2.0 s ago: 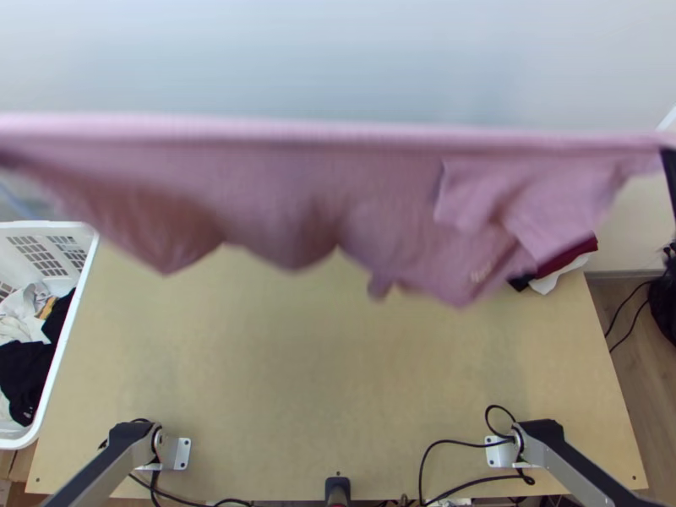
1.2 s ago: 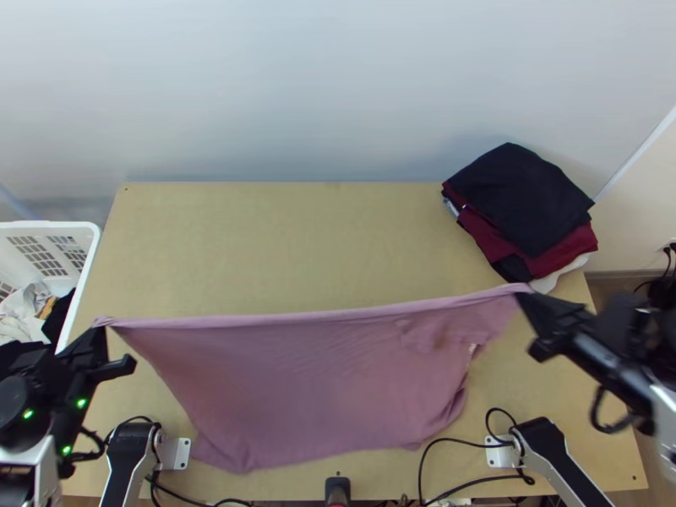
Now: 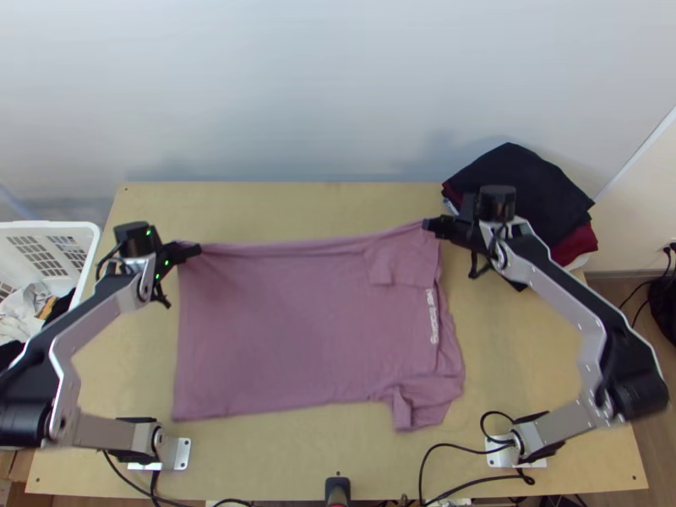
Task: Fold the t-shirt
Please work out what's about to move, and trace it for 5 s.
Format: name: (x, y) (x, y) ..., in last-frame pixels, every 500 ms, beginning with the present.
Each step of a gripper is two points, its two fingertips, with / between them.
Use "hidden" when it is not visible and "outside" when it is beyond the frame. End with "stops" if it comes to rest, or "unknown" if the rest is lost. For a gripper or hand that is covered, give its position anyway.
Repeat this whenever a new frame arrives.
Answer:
pink t-shirt: (314, 323) (322, 281) (322, 284) (322, 287) (323, 290) (323, 294) stops
robot's left gripper: (177, 243)/(177, 243) (179, 205)/(179, 205) (186, 212)/(186, 212) (190, 215)/(190, 215) (197, 228)/(197, 228) (191, 239)/(191, 239) (192, 256)/(192, 256) (199, 264)/(199, 264) (182, 257)/(182, 257) (177, 265)/(177, 265) (176, 270)/(176, 270)
robot's right gripper: (431, 218)/(431, 218) (434, 179)/(434, 179) (430, 190)/(430, 190) (425, 194)/(425, 194) (426, 203)/(426, 203) (429, 223)/(429, 223) (432, 237)/(432, 237) (442, 248)/(442, 248) (462, 307)/(462, 307) (461, 352)/(461, 352) (453, 346)/(453, 346)

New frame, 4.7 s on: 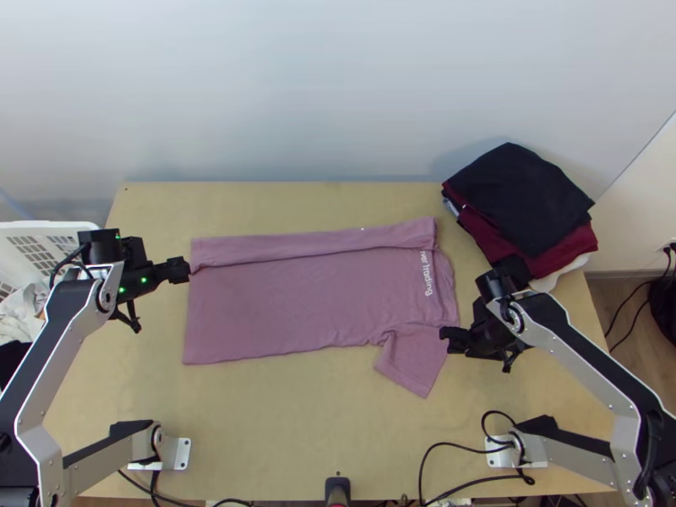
pink t-shirt: (323, 297) (323, 297) (323, 297) (322, 297) (322, 297) (323, 297) (327, 297) (332, 295) (332, 287) (330, 277) (328, 268)
robot's left gripper: (176, 266)/(176, 266) (175, 270)/(175, 270) (175, 270)/(175, 270) (178, 288)/(178, 288) (183, 356)/(183, 356) (193, 360)/(193, 360) (191, 356)/(191, 356) (191, 341)/(191, 341) (189, 320)/(189, 320) (189, 298)/(189, 298) (193, 269)/(193, 269)
robot's right gripper: (457, 350)/(457, 350) (451, 343)/(451, 343) (446, 340)/(446, 340) (439, 333)/(439, 333) (439, 333)/(439, 333) (441, 334)/(441, 334) (455, 336)/(455, 336) (462, 332)/(462, 332) (456, 309)/(456, 309) (449, 280)/(449, 280) (439, 243)/(439, 243)

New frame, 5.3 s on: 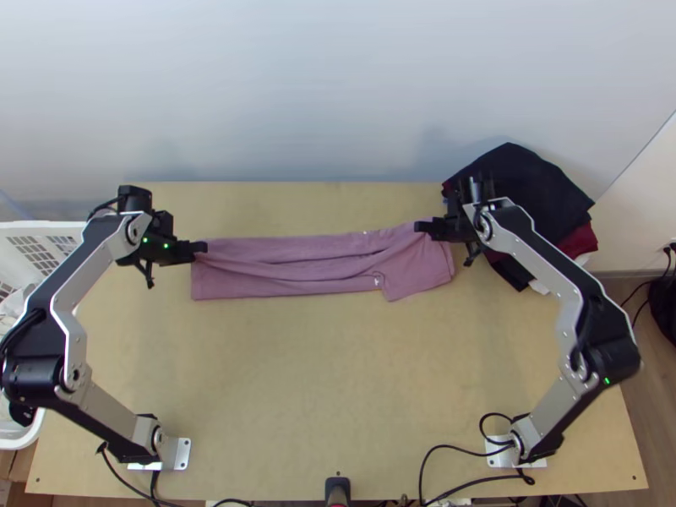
pink t-shirt: (326, 264) (323, 260) (320, 258) (320, 258) (320, 258) (322, 258) (301, 260) (258, 266) (261, 263) (286, 261) (294, 261)
robot's left gripper: (184, 259)/(207, 256) (181, 251)/(203, 247) (193, 246)/(193, 246) (190, 247)/(190, 247) (195, 260)/(195, 260) (216, 256)/(216, 256) (217, 263)/(217, 263) (134, 285)/(134, 285) (189, 234)/(189, 234) (262, 231)/(262, 231) (295, 237)/(295, 237)
robot's right gripper: (431, 228)/(431, 228) (428, 224)/(428, 224) (429, 221)/(429, 221) (427, 197)/(427, 197) (426, 200)/(426, 200) (429, 189)/(429, 189) (429, 189)/(429, 189) (435, 202)/(435, 202) (436, 204)/(436, 204) (439, 213)/(439, 213) (442, 223)/(442, 223)

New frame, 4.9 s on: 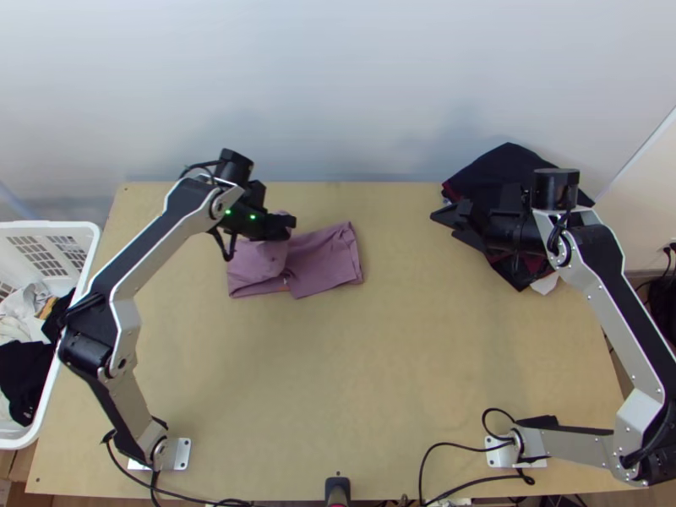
robot's left gripper: (290, 237)/(290, 237) (318, 239)/(318, 239) (334, 239)/(334, 239) (340, 227)/(340, 227) (249, 160)/(249, 160) (165, 161)/(165, 161) (133, 170)/(133, 170) (130, 179)/(130, 179) (124, 178)/(124, 178) stops
robot's right gripper: (442, 222)/(442, 222) (448, 226)/(448, 226) (456, 230)/(456, 230) (445, 243)/(445, 243) (392, 249)/(392, 249) (358, 246)/(358, 246) (360, 248)/(360, 248) (372, 243)/(372, 243) (360, 238)/(360, 238) (358, 241)/(358, 241) (350, 248)/(350, 248)

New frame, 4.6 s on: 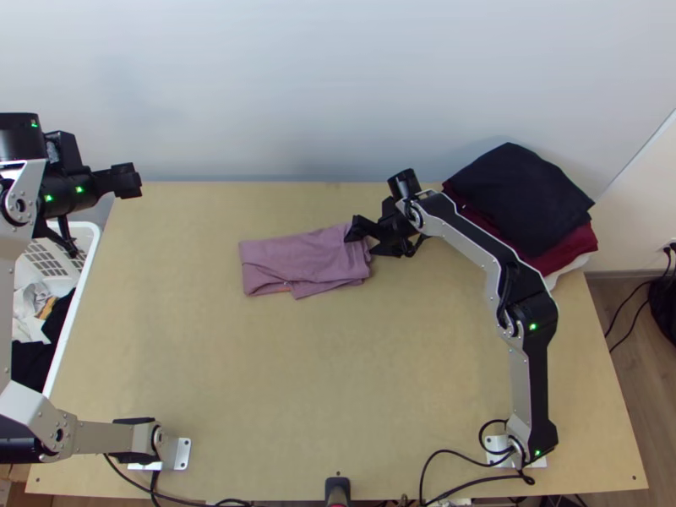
pink t-shirt: (305, 260) (301, 263) (296, 266) (320, 242) (407, 170) (475, 129) (506, 120) (507, 132) (513, 152) (519, 172) (526, 186)
robot's right gripper: (357, 244)/(357, 244) (344, 249)/(344, 249) (317, 266)/(317, 266) (327, 232)/(327, 232) (396, 153)/(396, 153) (480, 106)/(480, 106) (516, 84)/(516, 84) (502, 106)/(502, 106) (522, 127)/(522, 127) (542, 160)/(542, 160) (589, 200)/(589, 200)

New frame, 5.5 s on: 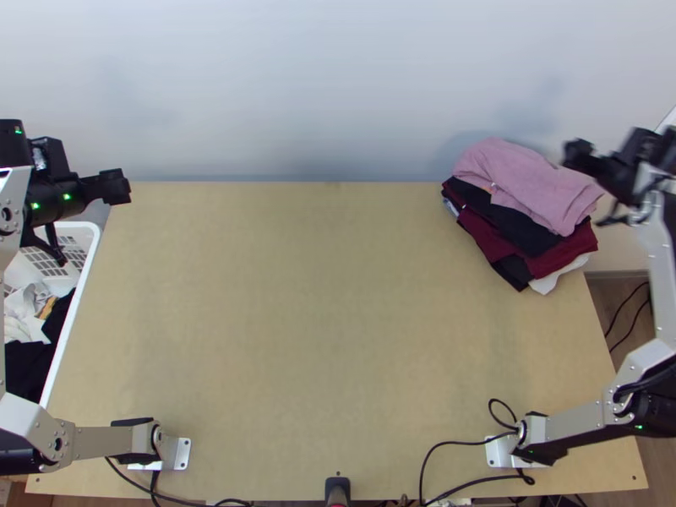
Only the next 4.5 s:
robot's left gripper: (109, 184)/(109, 184) (106, 187)/(106, 187) (111, 186)/(111, 186) (106, 186)/(106, 186) (67, 161)/(67, 161) outside outside (77, 314)/(77, 314) (95, 321)/(95, 321) unknown
robot's right gripper: (582, 145)/(582, 145) (559, 195)/(559, 195) (583, 154)/(583, 154) (516, 164)/(516, 164) (610, 81)/(610, 81) outside (621, 260)/(621, 260) (544, 294)/(544, 294) (543, 304)/(543, 304) unknown

